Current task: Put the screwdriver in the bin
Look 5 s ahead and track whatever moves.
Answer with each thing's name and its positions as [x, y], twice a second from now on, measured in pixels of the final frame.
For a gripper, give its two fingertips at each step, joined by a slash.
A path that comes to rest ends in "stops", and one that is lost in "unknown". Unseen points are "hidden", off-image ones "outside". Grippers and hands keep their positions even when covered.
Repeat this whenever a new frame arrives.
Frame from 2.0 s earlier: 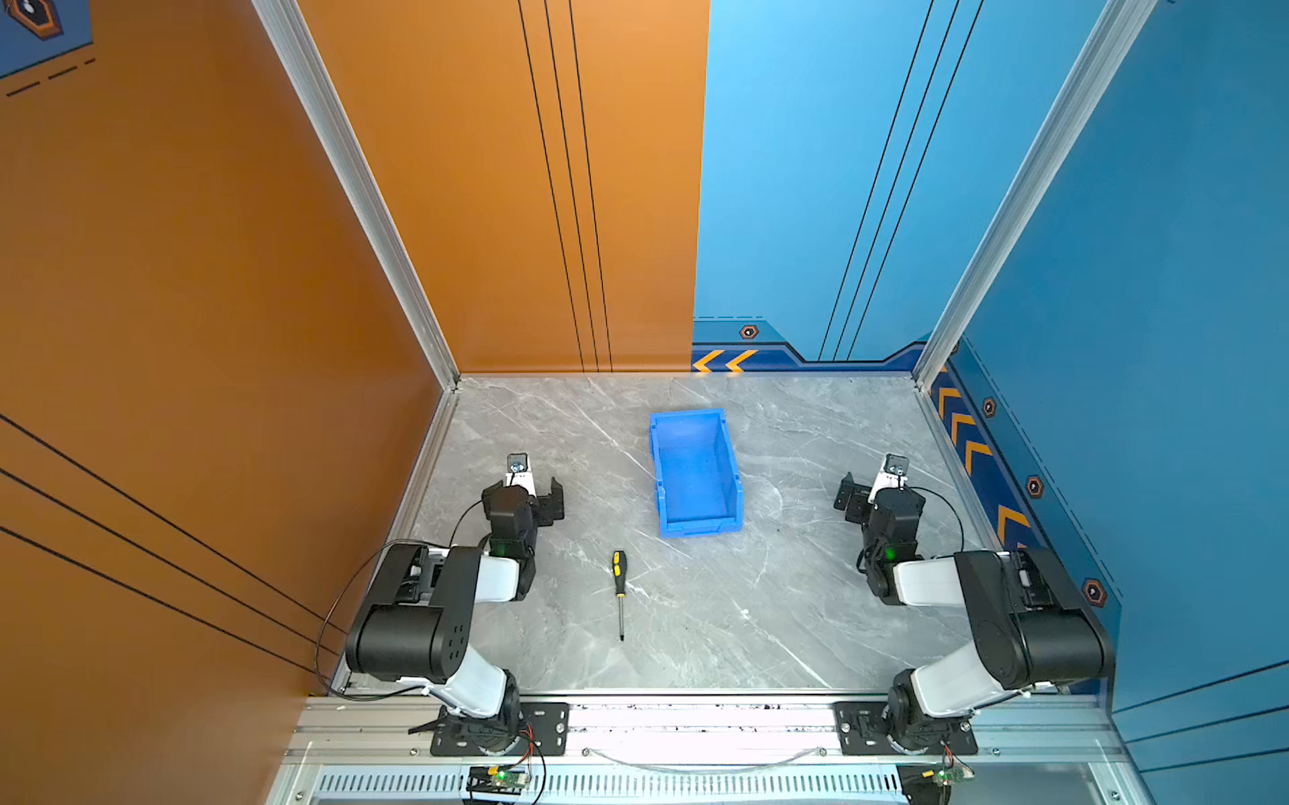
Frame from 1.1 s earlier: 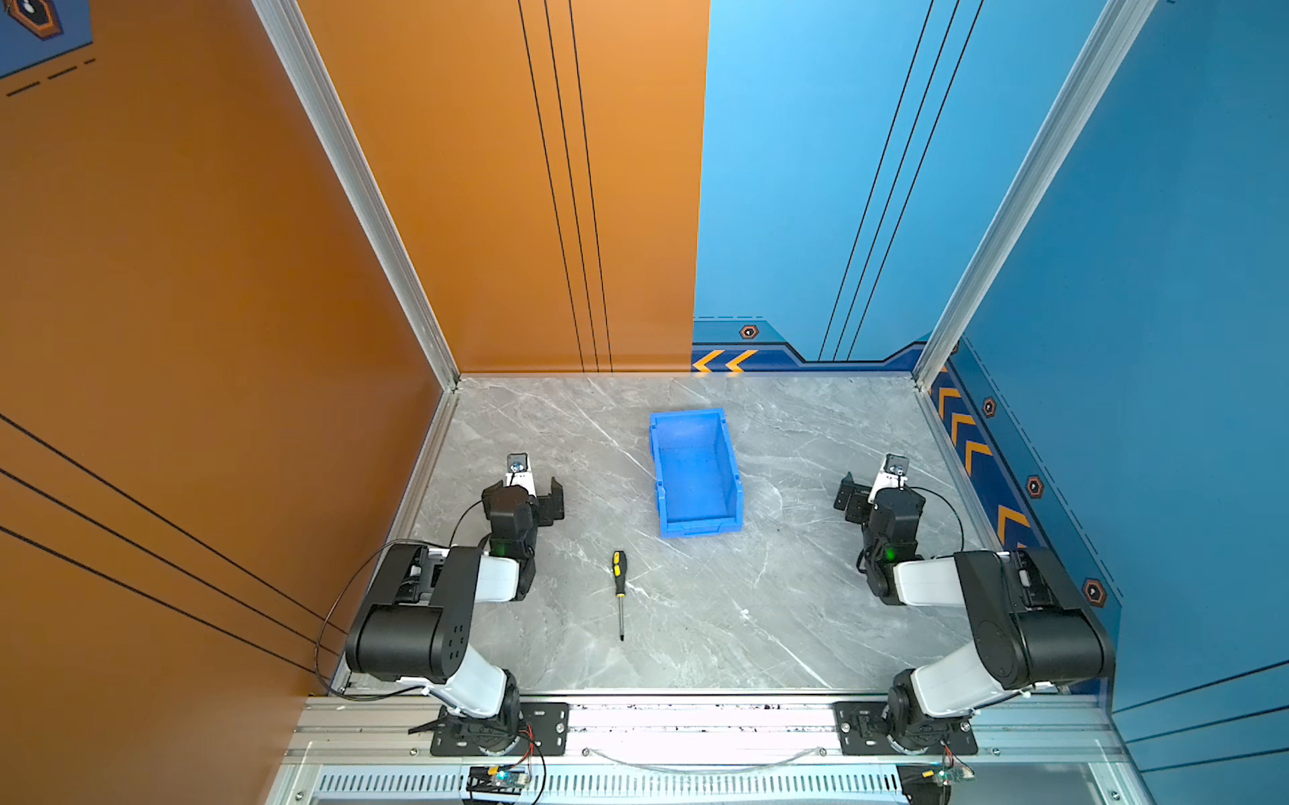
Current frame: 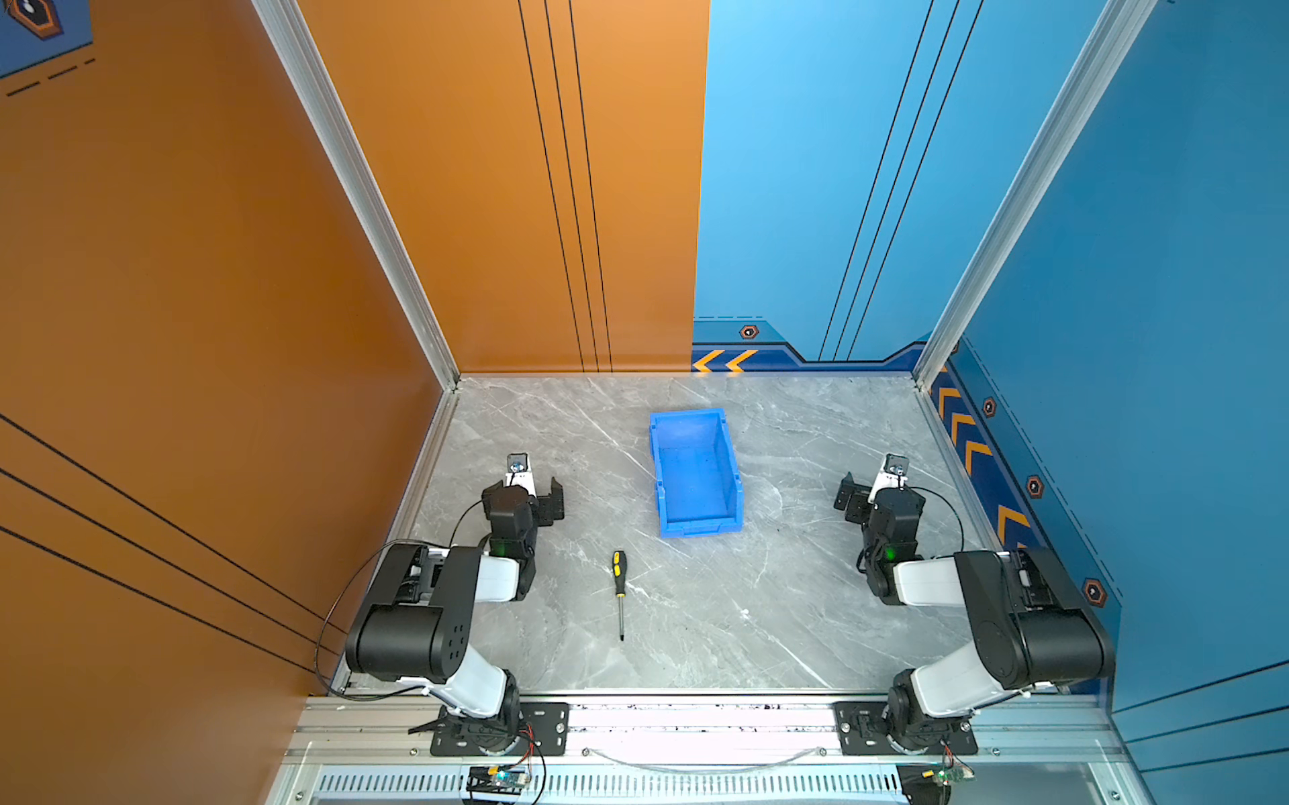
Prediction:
left gripper: [497, 483]/[556, 479] [497, 483]/[556, 479] [497, 483]/[556, 478] [491, 479]/[551, 473] [478, 472]/[541, 464] [487, 477]/[548, 469] [550, 526]/[604, 521] [594, 564]/[637, 564] [604, 573]/[639, 573] [612, 571]/[630, 571] [617, 555]/[633, 555]
right gripper: [848, 473]/[902, 485] [848, 473]/[902, 485] [847, 473]/[902, 485] [844, 471]/[899, 482] [831, 456]/[887, 467] [794, 464]/[847, 469] [760, 514]/[807, 514] [738, 568]/[786, 557] [732, 567]/[780, 557] [736, 562]/[784, 552] [744, 547]/[792, 542]

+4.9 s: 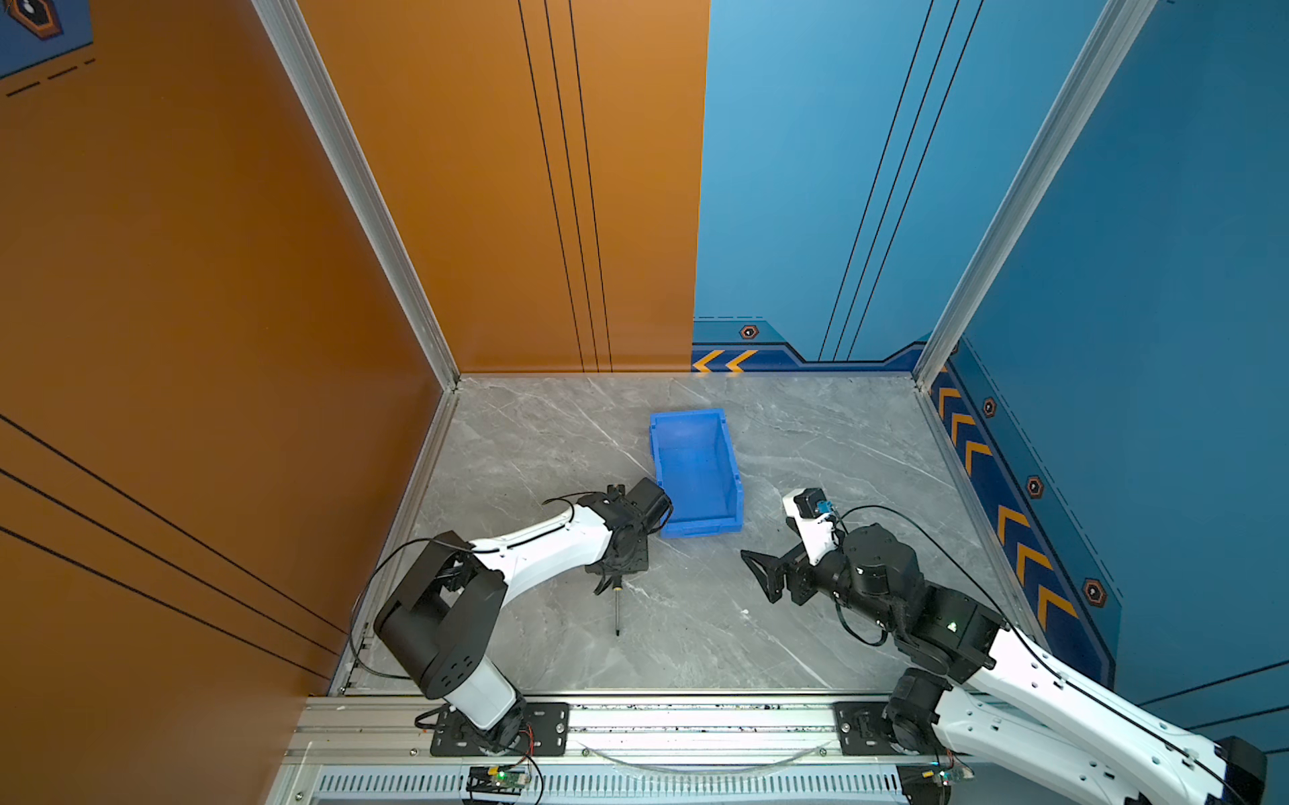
black and yellow screwdriver: [618, 584] [671, 507] [686, 478] [692, 471] [693, 478] stops
left gripper: [610, 566]/[626, 566] [663, 487]/[679, 487] [678, 460]/[694, 460] [683, 454]/[699, 454] [683, 464]/[699, 464] [683, 470]/[699, 470] [676, 473]/[707, 471] [670, 457]/[716, 455] [616, 493]/[663, 494] [535, 517]/[586, 512] [477, 522]/[541, 508]
right gripper: [741, 551]/[790, 545] [761, 521]/[810, 521] [770, 515]/[819, 518] [775, 512]/[823, 516] [777, 508]/[825, 513] [783, 507]/[831, 511] [788, 504]/[837, 511] [803, 503]/[858, 497] [824, 505]/[876, 513] [844, 510]/[894, 526] [847, 511]/[898, 524]

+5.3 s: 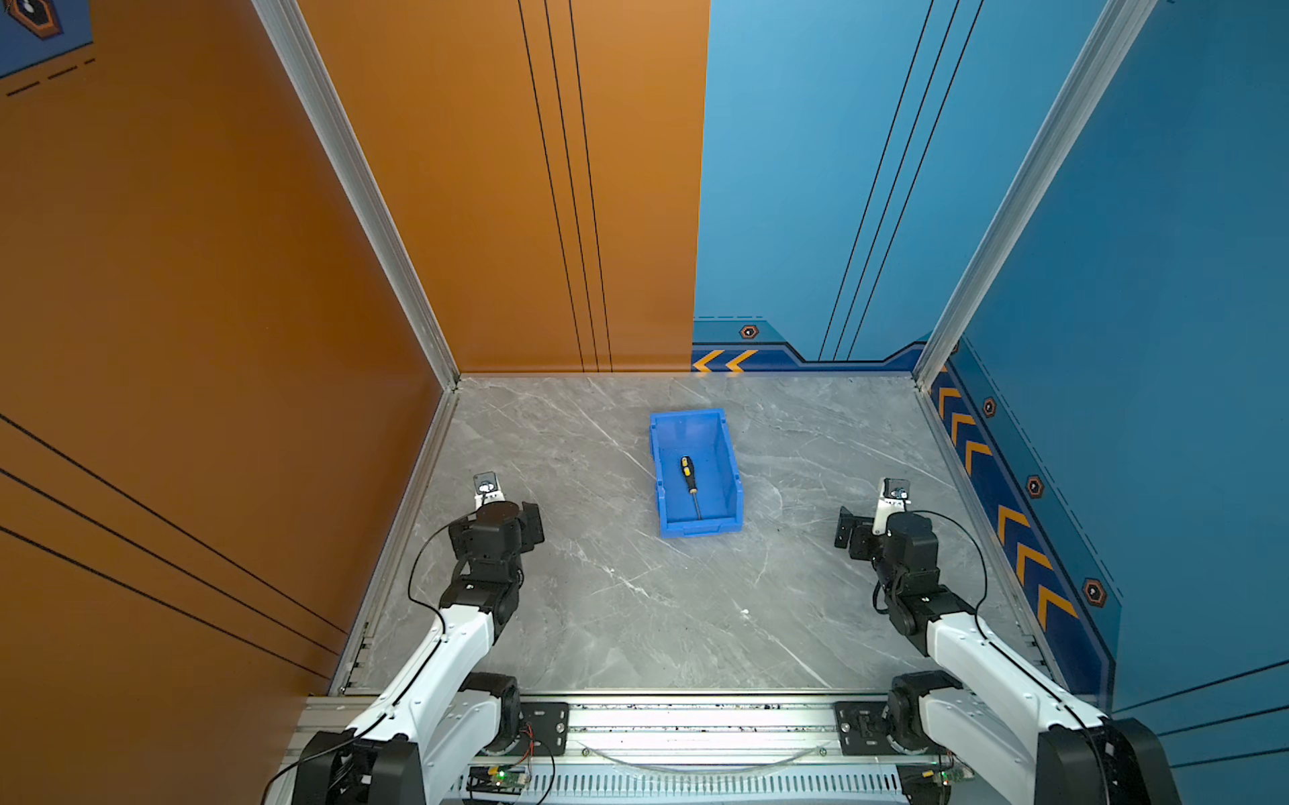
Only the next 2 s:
left gripper: [459, 523]/[532, 505] [459, 517]/[528, 499] [471, 501]/[537, 487] [483, 489]/[548, 479] [489, 485]/[552, 479]
right gripper: [842, 509]/[894, 519] [842, 495]/[896, 505] [837, 480]/[894, 491] stops

